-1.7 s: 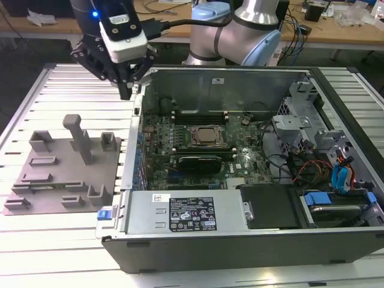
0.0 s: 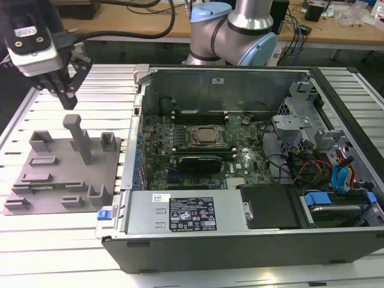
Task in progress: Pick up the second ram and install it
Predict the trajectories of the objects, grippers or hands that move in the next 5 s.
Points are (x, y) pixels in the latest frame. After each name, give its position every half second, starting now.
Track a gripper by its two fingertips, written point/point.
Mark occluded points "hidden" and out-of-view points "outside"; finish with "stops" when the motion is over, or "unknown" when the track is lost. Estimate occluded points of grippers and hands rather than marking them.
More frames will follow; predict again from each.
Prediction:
black two-finger gripper: (68, 109)/(71, 109) (57, 117)/(61, 116) (47, 124)/(50, 124) (37, 131)/(40, 131) (29, 138)/(32, 138) (28, 143)/(31, 143) (31, 148)/(34, 148) stops

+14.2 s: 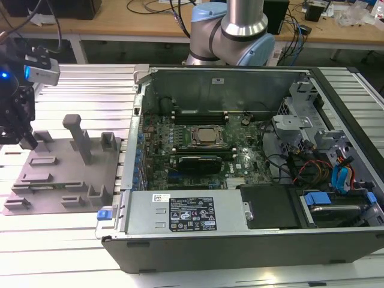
black two-finger gripper: (32, 149)/(35, 147) (32, 150)/(35, 146) (32, 152)/(36, 144) (30, 155)/(37, 143) (30, 161)/(37, 148) (30, 168)/(37, 155) (32, 172)/(39, 158) (35, 174)/(41, 161) (37, 177)/(44, 164) (39, 179)/(46, 167) (43, 184)/(49, 172)

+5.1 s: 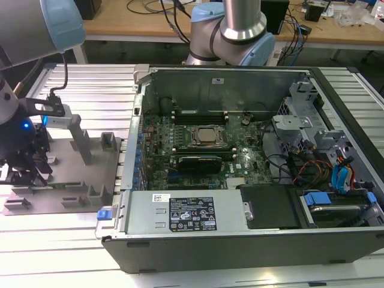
black two-finger gripper: (44, 185)/(50, 173) (45, 188)/(51, 176) (46, 190)/(52, 178) (47, 191)/(53, 180) (48, 192)/(53, 182) (49, 190)/(52, 183) (49, 189)/(51, 185) (49, 187)/(50, 185) (48, 186)/(50, 184) (47, 185)/(48, 182) (46, 183)/(47, 181)

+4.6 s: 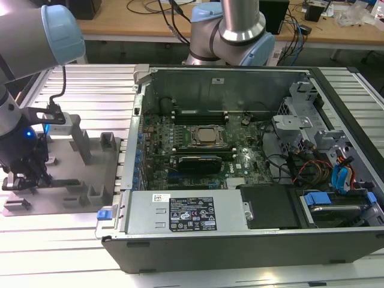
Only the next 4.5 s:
green RAM stick: (44, 184) (43, 182) (42, 180) (40, 179) (39, 177) (36, 173) (34, 170) (31, 166) (28, 162) (26, 160)
black two-finger gripper: (47, 184)/(48, 182) (46, 183)/(47, 180) (45, 181)/(46, 179) (44, 180)/(45, 177) (43, 178)/(44, 176) (40, 175)/(42, 172) (37, 171)/(39, 168) (34, 167)/(36, 165) (31, 164)/(33, 161) (29, 161)/(31, 158)

